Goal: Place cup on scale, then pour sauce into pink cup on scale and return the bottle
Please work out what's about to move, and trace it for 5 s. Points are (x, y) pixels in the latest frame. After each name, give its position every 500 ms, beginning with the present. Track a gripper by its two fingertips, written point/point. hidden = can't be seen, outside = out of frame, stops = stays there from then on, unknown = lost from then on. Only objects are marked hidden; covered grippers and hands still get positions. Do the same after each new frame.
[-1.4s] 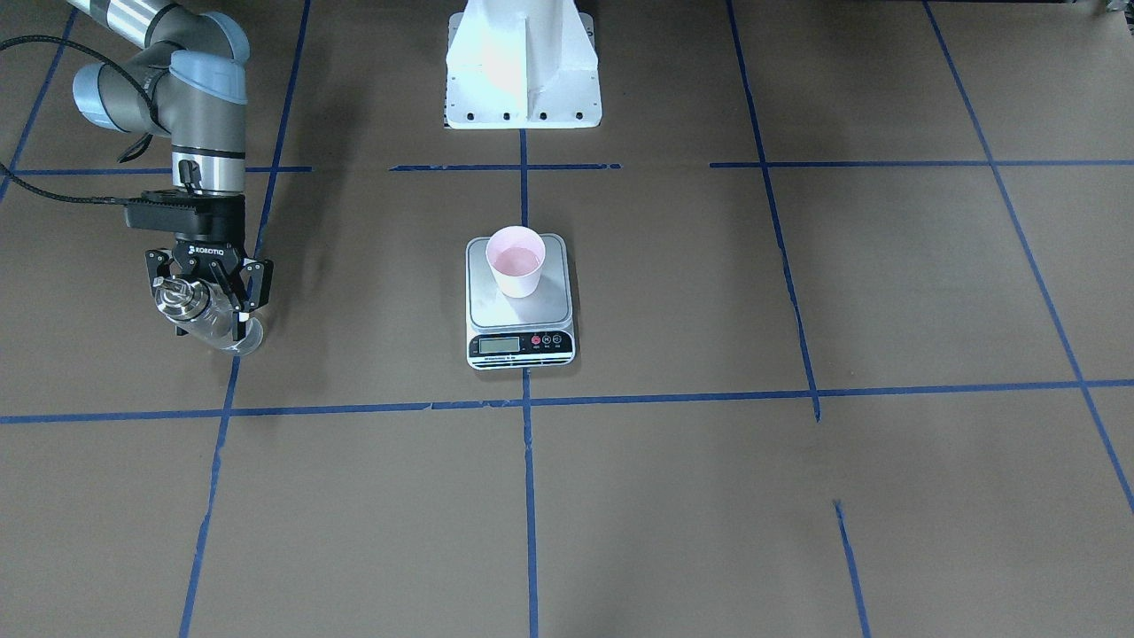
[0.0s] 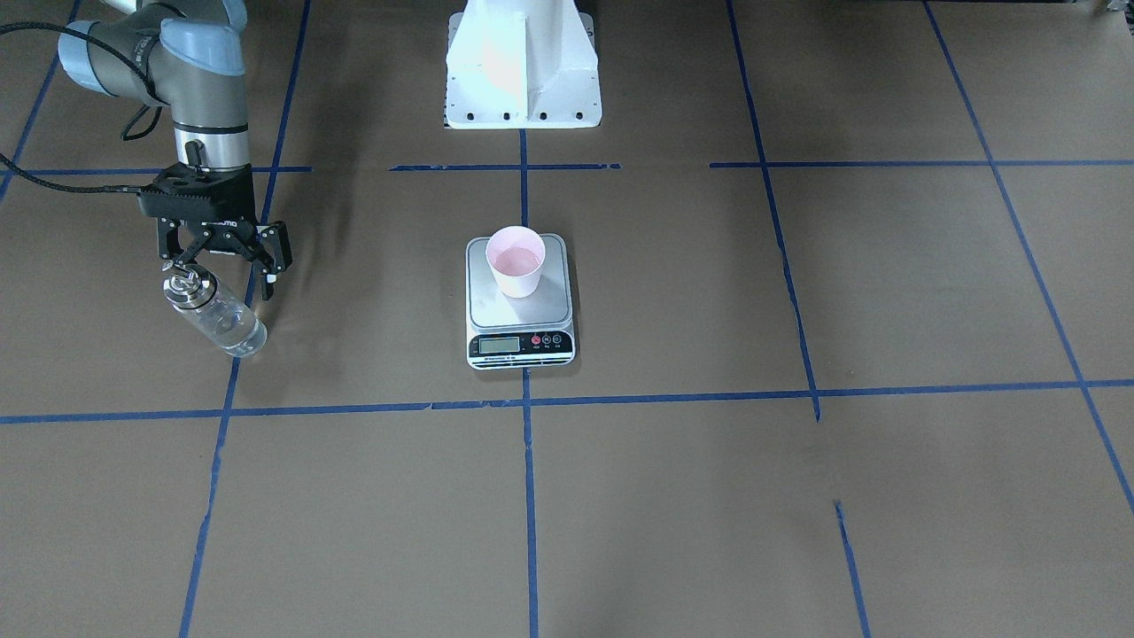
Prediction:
robot's right gripper: (266, 299)/(198, 293) (264, 247)/(194, 240) (264, 180)/(193, 174) (223, 144)/(147, 144) (88, 166)/(2, 179) outside outside outside outside stops

